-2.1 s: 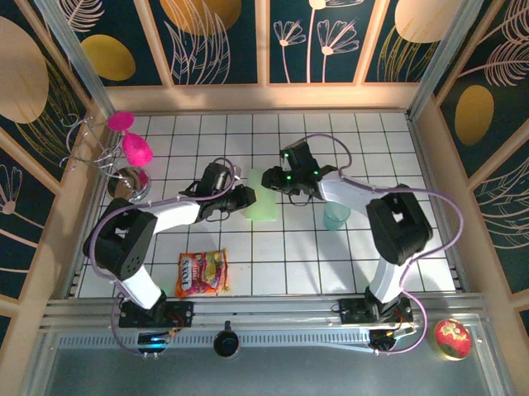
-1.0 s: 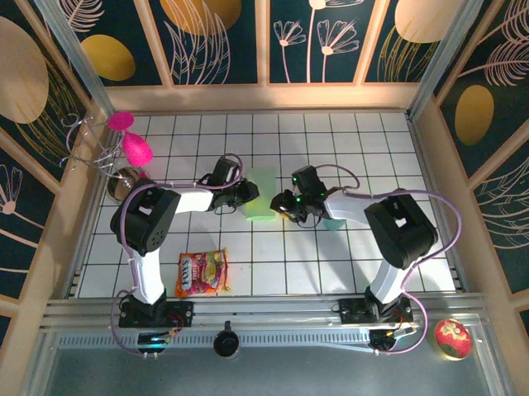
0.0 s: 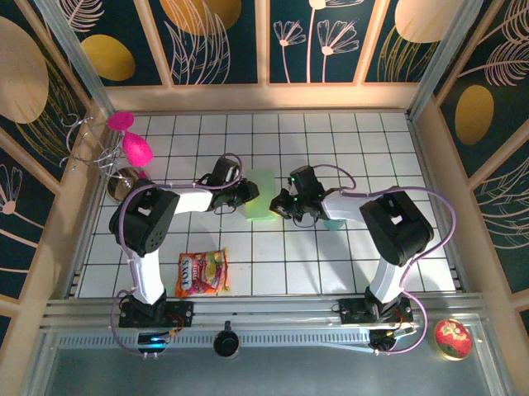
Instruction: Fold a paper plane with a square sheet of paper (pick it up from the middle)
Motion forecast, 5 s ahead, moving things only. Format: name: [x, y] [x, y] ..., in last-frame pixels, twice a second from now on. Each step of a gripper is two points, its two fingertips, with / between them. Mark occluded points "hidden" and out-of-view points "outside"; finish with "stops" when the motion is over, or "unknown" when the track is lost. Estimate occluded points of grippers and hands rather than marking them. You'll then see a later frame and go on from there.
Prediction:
robot's right gripper: [270, 209]/[271, 210] [273, 212]/[274, 212] [267, 207]/[268, 207] [260, 202]/[260, 202] stops

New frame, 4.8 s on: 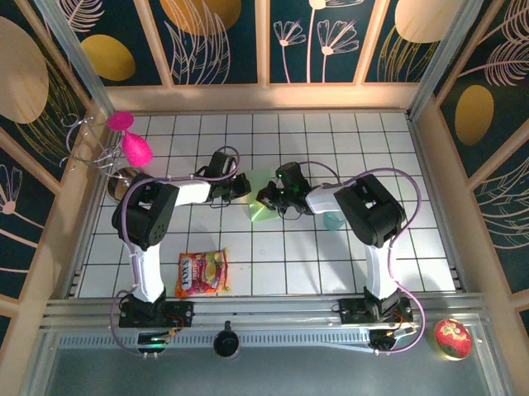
robot's left gripper: [247, 189]/[248, 189] [247, 189]/[248, 189] [244, 187]/[247, 186] [227, 183]/[232, 180] [238, 190]/[239, 189] [252, 192]/[252, 192] [251, 196]/[251, 196] [249, 198]/[249, 198] [249, 198]/[249, 198] [253, 194]/[253, 194] [260, 206]/[260, 206]

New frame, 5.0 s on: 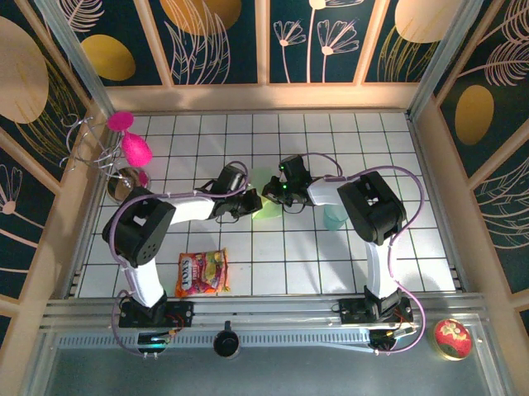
robot's left gripper: [260, 206]/[260, 206] [263, 204]/[263, 204] [262, 207]/[262, 207] [255, 216]/[255, 216] [252, 209]/[252, 209] [255, 211]/[255, 211] [255, 211]/[255, 211] [255, 212]/[255, 212] [255, 211]/[255, 211] [254, 192]/[259, 190] [252, 196]/[256, 194]
robot's right gripper: [264, 194]/[264, 195] [264, 194]/[264, 194] [265, 194]/[265, 194] [265, 194]/[265, 194] [265, 194]/[265, 194] [264, 193]/[264, 193] [260, 194]/[260, 194] [267, 194]/[267, 194] [284, 179]/[284, 180] [271, 185]/[278, 189] [264, 193]/[270, 198]

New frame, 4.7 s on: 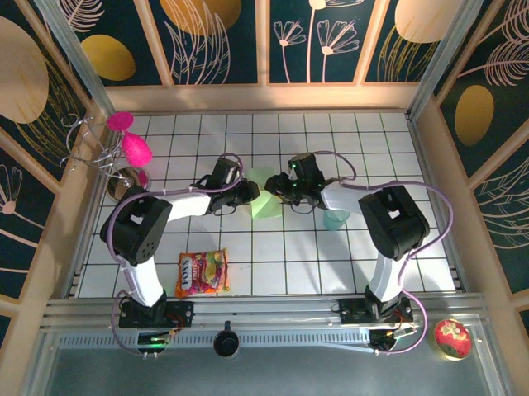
light green paper sheet: [264, 193] [264, 193] [264, 193] [264, 193] [265, 191] [266, 189] [261, 175] [256, 161] [260, 159] [253, 166] hidden
robot's left gripper: [252, 193]/[257, 191] [251, 197]/[256, 195] [251, 197]/[255, 195] [251, 197]/[255, 195] [250, 196]/[255, 194] [236, 189]/[244, 183] [239, 179]/[247, 167] [249, 177]/[253, 168] [251, 171]/[253, 168] [249, 175]/[250, 175] [219, 160]/[220, 160]
robot's right gripper: [265, 188]/[273, 193] [266, 192]/[272, 197] [266, 196]/[272, 200] [263, 198]/[266, 201] [260, 198]/[262, 200] [262, 196]/[262, 197] [262, 165]/[262, 165] [259, 166]/[259, 166] [261, 165]/[262, 166] [282, 160]/[287, 166] [306, 162]/[314, 168]

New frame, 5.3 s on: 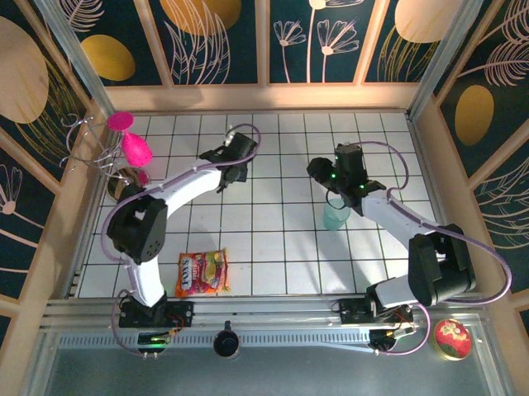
light green paper sheet: hidden [252, 180] [250, 177] [251, 179] [258, 189] stops
robot's left gripper: [228, 167]/[229, 167] [252, 183]/[263, 185] [221, 182]/[238, 176] [203, 200]/[224, 188] [212, 197]/[232, 186] [226, 203]/[240, 194] [237, 215]/[246, 209] [243, 214]/[248, 210] [246, 202]/[251, 199] [244, 199]/[247, 197] [246, 198]/[246, 198]
robot's right gripper: [311, 166]/[319, 171] [318, 170]/[326, 175] [272, 176]/[280, 179] [242, 189]/[249, 191] [253, 204]/[260, 204] [263, 189]/[270, 192] [263, 196]/[269, 198] [263, 196]/[269, 198] [264, 196]/[269, 198] [263, 195]/[270, 198] [263, 191]/[273, 195]

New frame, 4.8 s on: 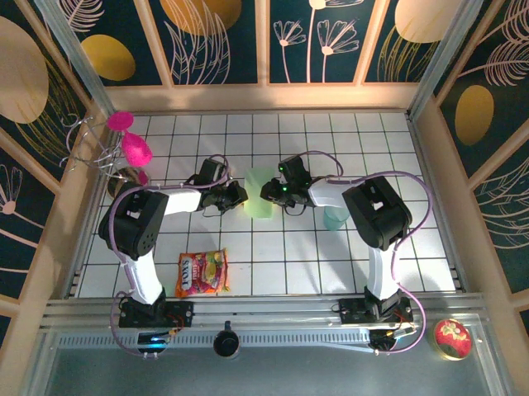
robot's left gripper: [245, 199]/[247, 198] [248, 194]/[248, 194] [249, 190]/[249, 190] [249, 190]/[249, 190] [250, 190]/[250, 190] [244, 188]/[248, 184] [236, 177]/[241, 173] [250, 181]/[253, 180] stops
robot's right gripper: [263, 195]/[270, 198] [264, 182]/[278, 181] [246, 206]/[261, 196] [249, 210]/[260, 200] [256, 206]/[260, 202] [254, 208]/[255, 208] [252, 211]/[252, 211] [249, 216]/[249, 216] [253, 212]/[253, 212] [257, 205]/[257, 205] [260, 211]/[260, 211]

